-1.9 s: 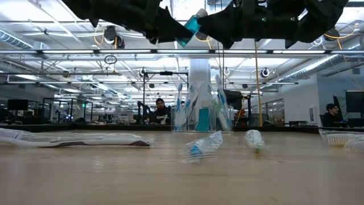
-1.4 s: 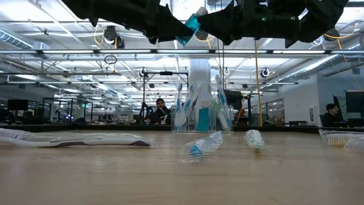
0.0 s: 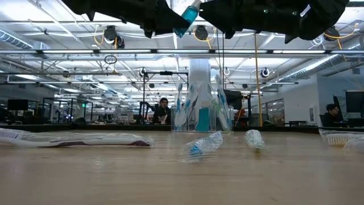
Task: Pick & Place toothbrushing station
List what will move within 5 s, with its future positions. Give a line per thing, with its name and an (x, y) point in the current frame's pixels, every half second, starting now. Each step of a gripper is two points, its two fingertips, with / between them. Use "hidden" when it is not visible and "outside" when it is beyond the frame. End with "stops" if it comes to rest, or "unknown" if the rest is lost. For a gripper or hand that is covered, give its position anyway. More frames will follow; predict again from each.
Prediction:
small teal mouthwash bottle: (189, 17) (189, 15) (189, 15) (189, 17) (188, 18) (187, 30) (190, 61) (195, 78) (197, 85) (197, 94) (198, 85)
robot's left gripper: (187, 28)/(189, 25) (187, 26)/(189, 23) (187, 26)/(189, 23) (188, 26)/(189, 23) (187, 27)/(189, 24) (184, 37)/(187, 33) (169, 51)/(177, 51) (148, 31)/(156, 28) (145, 29)/(152, 25) stops
robot's right gripper: (200, 7)/(199, 14) outside/(197, 8) outside/(187, 9) outside/(188, 5) (187, 1)/(187, 7) (185, 15)/(185, 20) (188, 58)/(191, 60) (188, 70)/(191, 71) (188, 86)/(191, 86) (191, 89)/(194, 90) (189, 82)/(193, 83)

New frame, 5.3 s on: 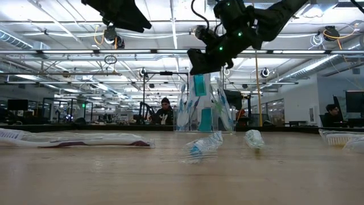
small teal mouthwash bottle: (198, 79) (201, 79) (203, 79) (203, 90) (204, 97) (203, 103) (203, 111) (202, 116) stops
robot's left gripper: (144, 31)/(151, 27) (145, 31)/(151, 27) (145, 31)/(151, 27) (145, 31)/(151, 27) (145, 31)/(151, 27) (145, 31)/(151, 27) (145, 31)/(151, 27) (142, 35)/(148, 33) stops
robot's right gripper: (193, 73)/(197, 73) (201, 77)/(205, 77) (199, 75)/(203, 76) (197, 85)/(201, 85) (200, 90)/(204, 90) (197, 92)/(205, 93) (192, 79)/(199, 79) (193, 54)/(198, 58) (270, 100)/(270, 103) (361, 112)/(352, 115) outside

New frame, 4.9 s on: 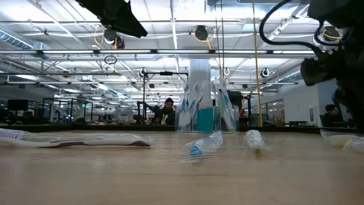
wrapped orange toothbrush: (351, 139) (356, 140) (356, 140) (356, 140) (356, 140) (297, 88) (235, 46) (222, 61) (226, 89) (230, 99) (233, 104)
robot's right gripper: outside outside outside outside outside (295, 85)/(294, 85) (227, 9)/(227, 10) (212, 52)/(213, 52) (227, 78)/(228, 78) (229, 85)/(230, 85) (232, 92)/(235, 92)

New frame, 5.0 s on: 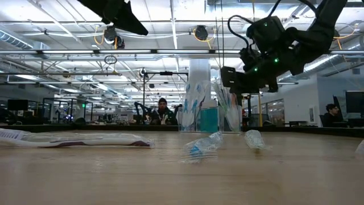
wrapped purple and white toothbrush: (73, 140) (73, 140) (73, 140) (73, 140) (73, 140) (75, 139) (80, 139) (118, 112) (160, 80) (171, 67) (173, 59)
robot's left gripper: (144, 33)/(148, 34) (144, 33)/(148, 33) (143, 38)/(140, 28) (104, 80)/(90, 68) (93, 89)/(66, 67) (69, 141)/(37, 139) (62, 152)/(49, 155) (106, 114)/(103, 116) (156, 71)/(156, 71) (160, 64)/(160, 64) (166, 53)/(166, 53)
robot's right gripper: (232, 92)/(235, 92) (230, 82)/(233, 82) (226, 65)/(229, 65) (228, 56)/(230, 56) (227, 51)/(230, 51) (227, 50)/(230, 51) (221, 51)/(223, 52) (210, 43)/(214, 47) (202, 41)/(203, 51) (180, 53)/(181, 64) (168, 54)/(170, 66)

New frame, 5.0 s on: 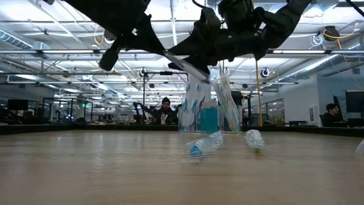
wrapped purple and white toothbrush: (173, 59) (175, 58) (177, 60) (179, 63) (180, 64) (185, 59) (200, 42) (196, 43) (192, 44) (189, 44) (189, 44)
robot's left gripper: (166, 53)/(166, 53) (166, 54)/(166, 54) (171, 48)/(170, 50) (171, 47)/(171, 49) (170, 47)/(170, 52) (164, 43)/(164, 51) (167, 43)/(167, 48) (184, 47)/(184, 45) (190, 37)/(189, 34) stops
robot's right gripper: (168, 54)/(170, 66) (169, 48)/(168, 58) (170, 53)/(170, 57) (170, 56)/(170, 58) (171, 57)/(171, 58) (176, 58)/(176, 59) (200, 38)/(200, 39) (204, 30)/(204, 31) (186, 40)/(186, 41) (184, 42)/(184, 43) (184, 43)/(184, 43)

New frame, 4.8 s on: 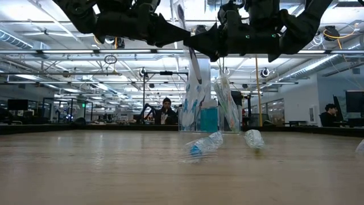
wrapped purple and white toothbrush: (189, 44) (189, 44) (188, 49) (185, 55) (181, 60) (178, 66) (176, 71) (178, 76) (181, 76) (182, 72) (183, 71)
robot's left gripper: (190, 35)/(190, 34) (190, 36)/(190, 36) (189, 42)/(189, 42) (187, 47)/(187, 47) (182, 55)/(183, 55) (181, 57)/(181, 57) (177, 64)/(178, 64) (177, 69)/(178, 69) (186, 62)/(186, 61) (182, 64)/(183, 63) (183, 64)/(184, 63)
robot's right gripper: (184, 42)/(184, 43) (184, 41)/(184, 45) (190, 48)/(191, 52) (204, 68)/(206, 70) (202, 63)/(204, 66) (202, 63)/(204, 66) (202, 63)/(204, 67) (206, 71)/(208, 74) (206, 71)/(208, 74) (207, 70)/(209, 74) (236, 78)/(237, 83)

